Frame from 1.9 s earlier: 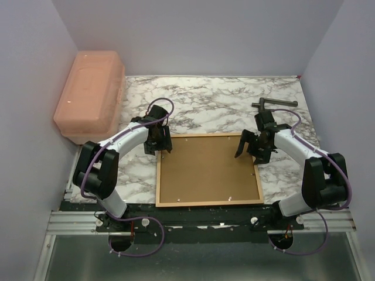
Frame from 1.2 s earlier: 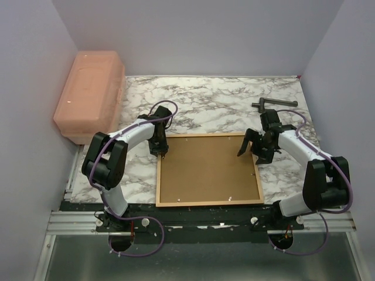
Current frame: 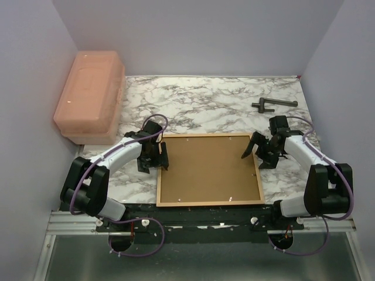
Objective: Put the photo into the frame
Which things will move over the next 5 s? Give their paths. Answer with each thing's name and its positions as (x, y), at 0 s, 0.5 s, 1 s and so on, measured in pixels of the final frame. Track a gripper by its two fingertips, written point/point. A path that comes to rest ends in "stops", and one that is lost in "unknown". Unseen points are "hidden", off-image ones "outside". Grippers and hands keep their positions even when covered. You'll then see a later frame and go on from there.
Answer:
wooden picture frame with photo: (209, 169) (201, 162) (193, 156) (189, 151) (190, 149) (192, 148) (194, 142) (192, 141) (188, 141) (186, 134) (182, 132)
robot's left gripper: (150, 171)/(167, 168) (156, 157)/(171, 153) (146, 142)/(163, 139) (147, 143)/(166, 141) (172, 159)/(188, 164) (176, 157)/(195, 165) (185, 159)/(202, 175) (190, 163)/(201, 181) (188, 156)/(195, 167) (185, 156)/(187, 160) (176, 146)/(180, 151)
robot's right gripper: (243, 157)/(260, 167) (238, 156)/(253, 167) (228, 150)/(243, 159) (232, 163)/(248, 171) (230, 179)/(242, 184) (233, 182)/(235, 182) (236, 176)/(237, 176) (236, 167)/(237, 168) (235, 167)/(237, 167) (226, 148)/(241, 153) (230, 125)/(247, 124)

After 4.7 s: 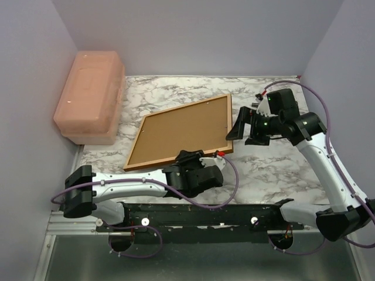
wooden picture frame with photo: (184, 133) (181, 132) (179, 132) (180, 133) (180, 134) (172, 136) (170, 135) (175, 132) (178, 140) (184, 146) (190, 148)
robot's left gripper: (183, 152)/(186, 156) (172, 147)/(176, 151) (171, 152)/(174, 157) (173, 155)/(176, 160) (173, 156)/(176, 161) (170, 149)/(174, 155) (169, 131)/(190, 152) (174, 136)/(197, 153) (177, 155)/(198, 161) (173, 174)/(192, 175) (168, 181)/(187, 178)
robot's right gripper: (228, 137)/(245, 142) (234, 123)/(249, 115) (230, 147)/(235, 118) (221, 148)/(218, 121) (204, 153)/(199, 137) (205, 150)/(204, 144) (205, 145)/(204, 138) (205, 123)/(206, 118) (216, 139)/(218, 138) (227, 150)/(230, 151) (234, 152)/(243, 158)

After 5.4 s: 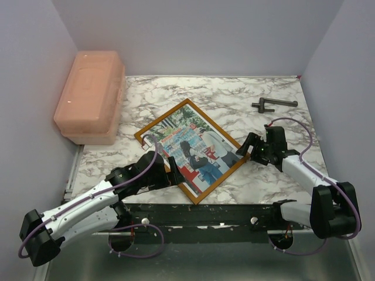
wooden picture frame with photo: (193, 150) (193, 150) (193, 150) (199, 152) (205, 153) (210, 151) stops
robot's left gripper: (166, 183)/(184, 179) (164, 184)/(181, 176) (161, 177)/(177, 166) (164, 169)/(181, 161) (166, 163)/(183, 156) (171, 156)/(188, 150) (172, 155)/(189, 150) (171, 153)/(189, 149) (163, 130)/(182, 129) (144, 141)/(162, 146) (136, 140)/(157, 146)
robot's right gripper: (237, 152)/(251, 158) (234, 136)/(249, 141) (223, 133)/(237, 139) (224, 140)/(236, 147) (229, 151)/(242, 158) (232, 155)/(246, 163) (233, 159)/(247, 167) (234, 157)/(249, 166) (242, 136)/(258, 144) (256, 134)/(273, 139) (260, 138)/(279, 140)

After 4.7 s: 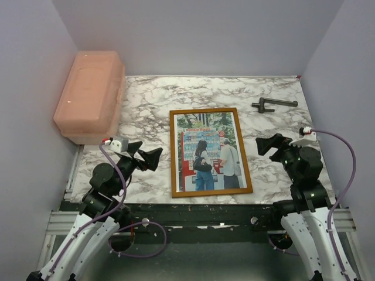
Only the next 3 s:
robot's left gripper: (141, 142)/(161, 147) (133, 141)/(155, 145) (123, 143)/(144, 143) (117, 130)/(139, 130) (112, 127)/(133, 125) stops
robot's right gripper: (258, 137)/(276, 141) (260, 137)/(279, 141) (257, 138)/(276, 142) (254, 133)/(272, 137) (248, 129)/(266, 129) (259, 127)/(274, 129) (256, 129)/(272, 129)

